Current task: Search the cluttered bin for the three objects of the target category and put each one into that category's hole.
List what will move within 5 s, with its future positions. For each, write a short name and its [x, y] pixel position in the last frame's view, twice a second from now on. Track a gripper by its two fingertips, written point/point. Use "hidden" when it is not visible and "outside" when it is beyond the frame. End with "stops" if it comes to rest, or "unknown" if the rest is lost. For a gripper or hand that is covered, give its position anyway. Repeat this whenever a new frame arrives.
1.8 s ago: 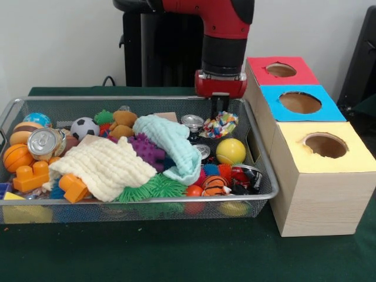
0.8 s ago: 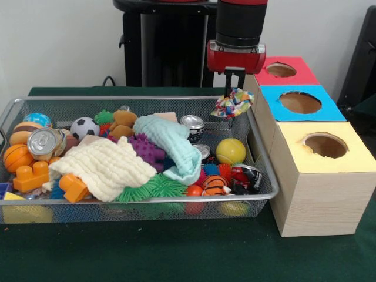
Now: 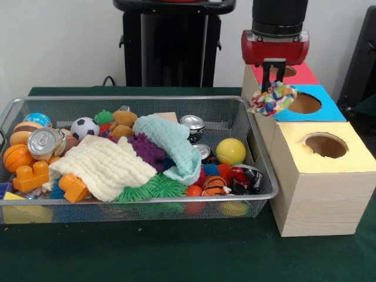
crumpled multicoloured paper ball: [273, 99] [301, 99] [331, 112] [348, 126] [353, 135] [347, 140] [323, 150] [324, 151] [325, 150] stops
gripper: [269, 100]/[269, 100] [295, 101]/[295, 101] [329, 112]/[329, 112] [340, 129]/[340, 129] [347, 137]/[347, 137] [341, 142]/[341, 142] [316, 150]/[316, 150] [318, 152]/[318, 152] stops

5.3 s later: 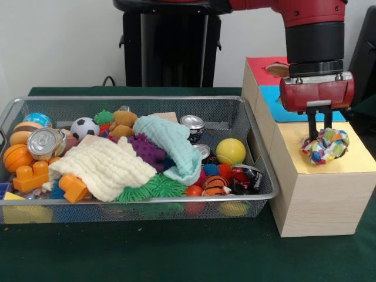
crumpled multicoloured paper ball: [325, 146] [325, 143] [325, 141] [326, 141] [326, 140] [328, 139] [328, 139] [328, 139] [326, 140] [325, 142] [327, 146]
gripper: [318, 152]/[318, 152] [317, 150]/[317, 150] [317, 149]/[317, 149] [316, 149]/[316, 149] [317, 149]/[317, 149] [316, 148]/[314, 148] [331, 147]/[310, 148] [329, 147]/[310, 148] [313, 151]/[313, 151] [312, 152]/[312, 152] [315, 162]/[315, 162]

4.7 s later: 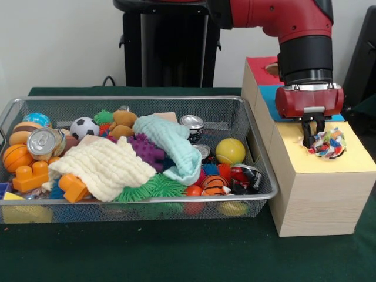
crumpled multicoloured paper ball: [326, 144] [327, 147] [326, 150] [326, 152] [326, 153] [323, 151] [323, 151] [324, 151] [325, 151] [325, 147] [325, 144]
gripper: [313, 156]/[313, 156] [313, 163]/[313, 163] [310, 163]/[310, 163] [322, 167]/[307, 167] [322, 167]/[307, 167] [312, 167]/[304, 167] [306, 166]/[306, 166] [321, 166]/[306, 166] [322, 166]/[306, 166] [322, 156]/[307, 156] [323, 149]/[307, 150]

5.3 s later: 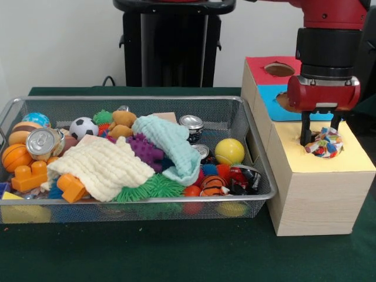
crumpled multicoloured paper ball: [325, 144] [325, 145] [324, 149] stops
gripper: [323, 148]/[307, 149] [323, 142]/[307, 142] [309, 131]/[287, 131] [292, 125]/[268, 124] [290, 121]/[265, 120] [290, 119]/[266, 118] [293, 120]/[270, 118] [280, 125]/[276, 125] [277, 129]/[277, 129] [301, 130]/[301, 130] [323, 134]/[323, 134]

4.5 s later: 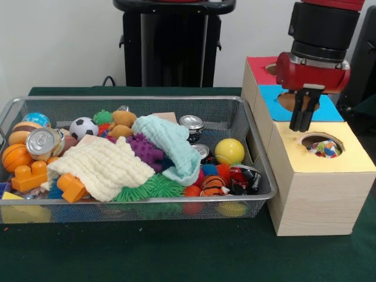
crumpled multicoloured paper ball: [324, 152] [324, 152] [324, 153] [325, 155] [325, 156] [325, 157] [326, 156] [326, 155] [328, 160] stops
gripper: [297, 130]/[297, 130] [323, 132]/[323, 132] [320, 143]/[320, 143] [314, 149]/[314, 149] [310, 157]/[310, 157] [305, 164]/[305, 164] [306, 162]/[306, 162] [310, 150]/[310, 150] [320, 121]/[320, 121] [334, 96]/[334, 96] [306, 66]/[306, 66]

